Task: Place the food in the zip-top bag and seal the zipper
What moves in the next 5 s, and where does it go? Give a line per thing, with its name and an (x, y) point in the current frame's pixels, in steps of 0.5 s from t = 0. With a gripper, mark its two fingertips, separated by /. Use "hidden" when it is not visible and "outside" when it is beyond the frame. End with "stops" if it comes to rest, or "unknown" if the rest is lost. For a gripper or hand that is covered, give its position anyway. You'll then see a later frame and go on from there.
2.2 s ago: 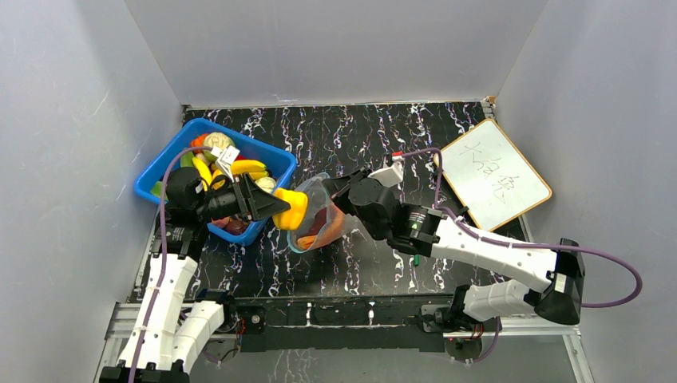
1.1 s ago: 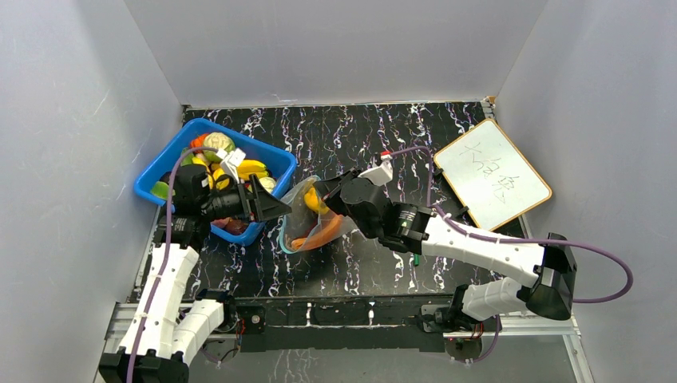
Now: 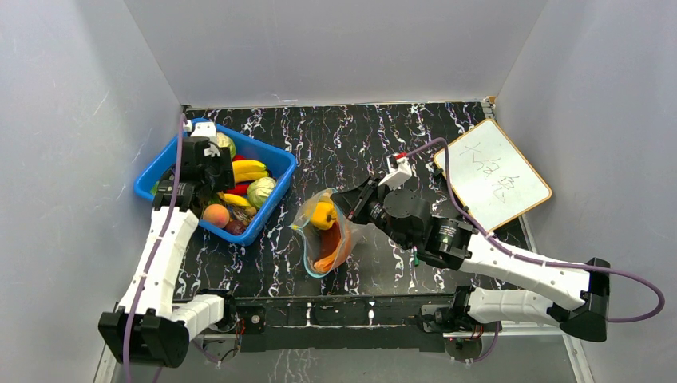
clear zip-top bag with blue zipper: (329, 231) (331, 232) (333, 234) (333, 236) (334, 235) (335, 234) (344, 228) (334, 220) (322, 210) (316, 211) (310, 212)
yellow bell pepper: (325, 216) (328, 217) (330, 218) (329, 220) (330, 220) (332, 220) (342, 212) (340, 208) (321, 196) (316, 196) (311, 197)
orange and dark red food slice: (331, 246) (334, 250) (336, 252) (337, 254) (337, 253) (338, 252) (351, 244) (338, 237) (323, 226) (318, 226) (312, 226)
yellow banana: (234, 170) (234, 170) (234, 170) (234, 170) (233, 171) (232, 172) (231, 170) (256, 171) (272, 187) (280, 197) (288, 207)
robot's left gripper: (204, 179)/(226, 177) (205, 172)/(221, 170) (190, 174)/(206, 172) (195, 179)/(210, 176) (201, 183)/(211, 181) (205, 176)/(216, 173) (234, 171)/(242, 168) (256, 175)/(262, 173) (275, 198)/(280, 198) (286, 218)/(289, 219) (288, 214)/(291, 212)
robot's right gripper: (333, 194)/(334, 194) (339, 195)/(341, 195) (338, 196)/(340, 197) (336, 198)/(338, 198) (337, 198)/(338, 198) (341, 197)/(343, 197) (346, 190)/(348, 191) (332, 181)/(334, 183) (326, 172)/(328, 173) (320, 164)/(322, 165) (303, 173)/(305, 173)

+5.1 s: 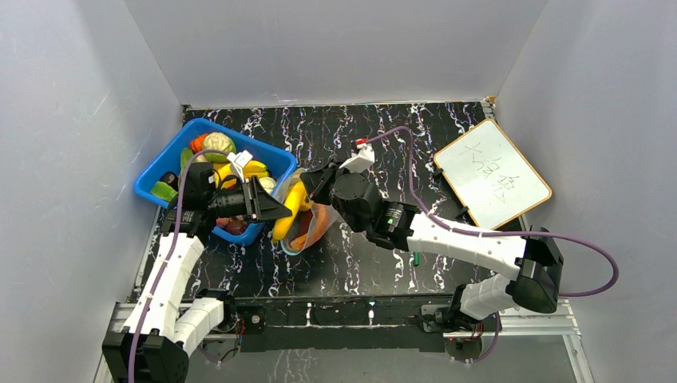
clear zip-top bag with blue zipper: (308, 213) (304, 212) (299, 211) (301, 213) (308, 212) (310, 212) (306, 212) (305, 210) (312, 212) (314, 216) (320, 228)
yellow bell pepper: (310, 197) (309, 195) (307, 195) (311, 197) (312, 195) (314, 194) (307, 198) (301, 203) (311, 201) (314, 202) (310, 211)
orange and dark red food slice: (311, 226) (310, 224) (305, 224) (304, 229) (311, 229) (314, 228) (308, 229) (305, 229) (311, 227) (312, 228) (326, 240)
yellow banana: (290, 210) (290, 201) (289, 200) (304, 209) (314, 211) (317, 210) (313, 213) (312, 216) (323, 217) (329, 219) (331, 216)
robot's left gripper: (288, 213)/(292, 212) (290, 199)/(293, 196) (289, 196)/(292, 192) (281, 200)/(292, 189) (269, 200)/(284, 196) (276, 220)/(284, 217) (282, 207)/(283, 207) (287, 182)/(287, 181) (293, 185)/(293, 184) (275, 179)/(291, 173) (240, 169)/(270, 163)
robot's right gripper: (303, 173)/(305, 174) (299, 179)/(301, 180) (296, 181)/(297, 182) (301, 179)/(303, 180) (310, 175)/(312, 176) (311, 174)/(313, 175) (314, 187)/(315, 188) (320, 197)/(322, 197) (323, 202)/(325, 203) (330, 202)/(332, 202) (333, 202)/(335, 203)

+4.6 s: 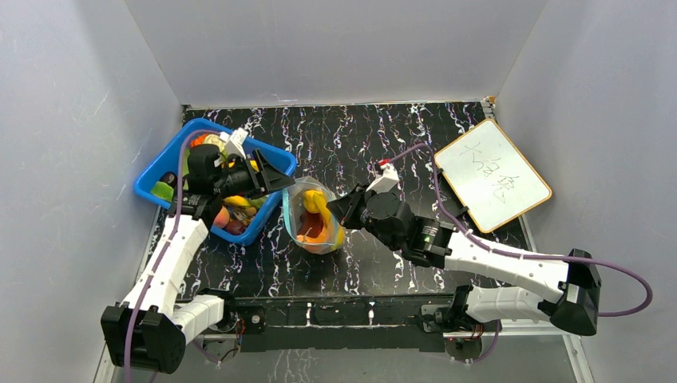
clear zip-top bag with blue zipper: (314, 216) (321, 228) (323, 230) (326, 232) (326, 232) (326, 232) (334, 225) (339, 216) (336, 212) (323, 207) (317, 207)
yellow bell pepper: (314, 202) (311, 211) (313, 214) (314, 216) (314, 216) (314, 216) (328, 211) (338, 203) (331, 198) (323, 195) (322, 192)
orange and dark red food slice: (312, 229) (326, 240) (329, 242) (332, 243) (332, 243) (332, 243) (341, 240) (345, 235) (341, 230) (326, 225) (323, 224)
yellow banana: (329, 219) (331, 216) (333, 216) (335, 217) (335, 217) (335, 217) (352, 216) (361, 214) (356, 210) (343, 209) (339, 207)
pale green cabbage: (262, 191) (262, 191) (262, 191) (262, 191) (262, 191) (262, 191) (258, 187) (269, 184) (281, 179) (292, 177) (297, 193)
robot's left gripper: (284, 185)/(293, 180) (246, 168)/(275, 162) (232, 178)/(259, 171) (241, 191)/(267, 186) (247, 191)/(271, 187) (250, 191)/(269, 188) (244, 186)/(261, 182) (249, 181)/(265, 178) (270, 183)/(282, 180) (277, 174)/(285, 173) (283, 190)/(289, 189)
robot's right gripper: (329, 203)/(331, 203) (332, 203)/(334, 203) (334, 201)/(336, 201) (335, 201)/(337, 202) (335, 202)/(337, 202) (335, 202)/(337, 202) (342, 195)/(343, 196) (350, 179)/(351, 180) (339, 180)/(341, 181) (328, 172)/(330, 174) (321, 170)/(323, 171)

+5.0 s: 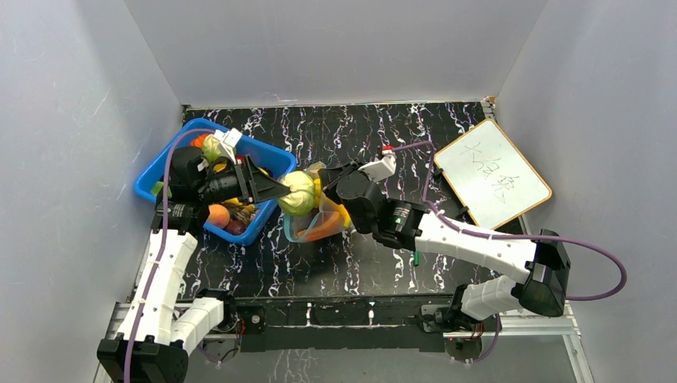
clear zip-top bag with blue zipper: (316, 207) (316, 207) (316, 207) (316, 208) (317, 208) (310, 208) (309, 209) (319, 214) (325, 222) (331, 230) (336, 231)
yellow bell pepper: (322, 191) (322, 192) (322, 193) (322, 193) (322, 193) (310, 197) (306, 198) (315, 199) (318, 205) (313, 212) (312, 218)
orange and dark red food slice: (323, 224) (323, 224) (322, 224) (321, 225) (322, 225) (309, 229) (304, 230) (314, 231) (326, 240) (342, 245) (351, 245)
yellow banana: (338, 206) (338, 207) (338, 207) (339, 207) (339, 207) (322, 218) (315, 224) (331, 225) (338, 228) (345, 226) (349, 225)
pale green cabbage: (297, 194) (305, 200) (310, 204) (312, 204) (313, 204) (309, 210) (314, 215) (328, 217) (333, 219) stops
robot's left gripper: (283, 190)/(289, 188) (285, 198)/(292, 194) (276, 194)/(291, 190) (280, 213)/(290, 210) (284, 211)/(292, 208) (289, 188)/(289, 188) (290, 176)/(291, 176) (296, 179)/(299, 177) (272, 169)/(293, 164) (235, 180)/(263, 171) (236, 208)/(249, 203)
robot's right gripper: (322, 170)/(323, 171) (318, 170)/(319, 172) (318, 171)/(319, 172) (318, 171)/(319, 172) (317, 171)/(319, 172) (327, 184)/(329, 185) (330, 196)/(332, 196) (341, 198)/(343, 198) (348, 201)/(350, 201) stops

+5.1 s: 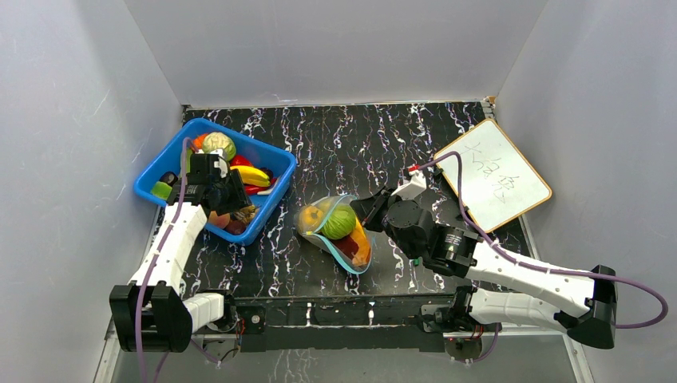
clear zip-top bag with blue zipper: (336, 232) (336, 232) (335, 231) (351, 217) (345, 210) (337, 213) (331, 208) (327, 201) (324, 203) (325, 209) (324, 210)
yellow bell pepper: (312, 219) (312, 219) (311, 218) (347, 207) (341, 197) (323, 204) (319, 199) (323, 187) (321, 189) (315, 200) (317, 197)
orange and dark red food slice: (352, 245) (352, 245) (351, 244) (355, 240) (347, 233) (341, 233) (336, 228) (331, 223) (329, 224) (330, 230) (328, 231)
yellow banana: (350, 224) (350, 224) (349, 223) (378, 221) (370, 214) (356, 212) (351, 210) (348, 205) (347, 207) stops
pale green cabbage: (337, 221) (337, 221) (337, 220) (361, 217) (352, 208) (339, 208) (336, 205) (336, 200) (334, 201) stops
bunch of small tan longans: (243, 214) (244, 214) (246, 210) (246, 191) (260, 181) (272, 177) (293, 186) (301, 205) (306, 205) (308, 197) (306, 192)
robot's left gripper: (237, 207)/(249, 203) (241, 212)/(249, 210) (244, 204)/(247, 203) (243, 186)/(247, 185) (253, 173)/(256, 172) (265, 169)/(267, 169) (284, 178)/(284, 179) (291, 196)/(291, 197) (295, 197)/(295, 197) (297, 190)/(298, 189) (294, 188)/(295, 188)
robot's right gripper: (353, 201)/(355, 201) (352, 201)/(354, 202) (351, 200)/(353, 201) (364, 176)/(366, 177) (356, 178)/(358, 179) (348, 179)/(350, 180) (343, 171)/(345, 172) (336, 164)/(338, 165) (331, 167)/(333, 168) (327, 174)/(329, 175) (326, 174)/(328, 174)

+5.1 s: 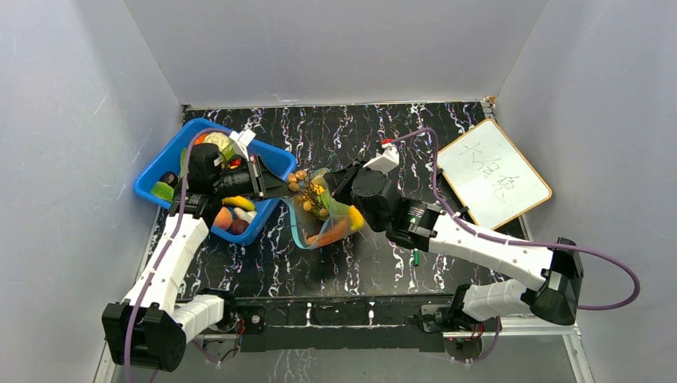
clear zip-top bag with blue zipper: (324, 210) (320, 207) (317, 205) (324, 208) (320, 208) (315, 209) (308, 209) (315, 209) (315, 208) (311, 209) (306, 211)
yellow bell pepper: (318, 196) (319, 193) (320, 191) (318, 194) (315, 196) (310, 195) (308, 195) (309, 196) (311, 195) (306, 197) (301, 200)
orange and dark red food slice: (328, 231) (320, 229) (314, 228) (327, 229) (321, 230) (316, 230) (308, 230) (324, 230) (316, 230) (308, 229) (300, 227)
yellow banana: (351, 211) (348, 214) (345, 217) (352, 212) (347, 214) (342, 212) (336, 215) (343, 208) (343, 214) (327, 227) (309, 238)
pale green cabbage: (333, 205) (333, 206) (332, 207) (333, 206) (328, 208) (324, 206) (319, 208) (325, 205) (325, 207) (319, 212) (312, 217)
bunch of small tan longans: (306, 191) (300, 186) (295, 180) (299, 183) (303, 194) (302, 206) (295, 207) (307, 209) (305, 206) (308, 205) (312, 204)
robot's left gripper: (294, 189)/(295, 188) (290, 184)/(292, 184) (283, 173)/(285, 172) (287, 172)/(288, 171) (291, 182)/(292, 182) (294, 195)/(295, 194) (277, 185)/(289, 182) (266, 210)/(283, 206) (284, 215)/(285, 214) (289, 179)/(289, 178) (299, 183)/(300, 183)
robot's right gripper: (326, 174)/(328, 174) (328, 172)/(330, 173) (329, 173)/(331, 173) (329, 173)/(330, 173) (325, 173)/(327, 174) (313, 172)/(315, 173) (309, 175)/(310, 176) (318, 171)/(320, 171) (318, 172)/(320, 173) (324, 187)/(325, 188) (336, 193)/(338, 194)

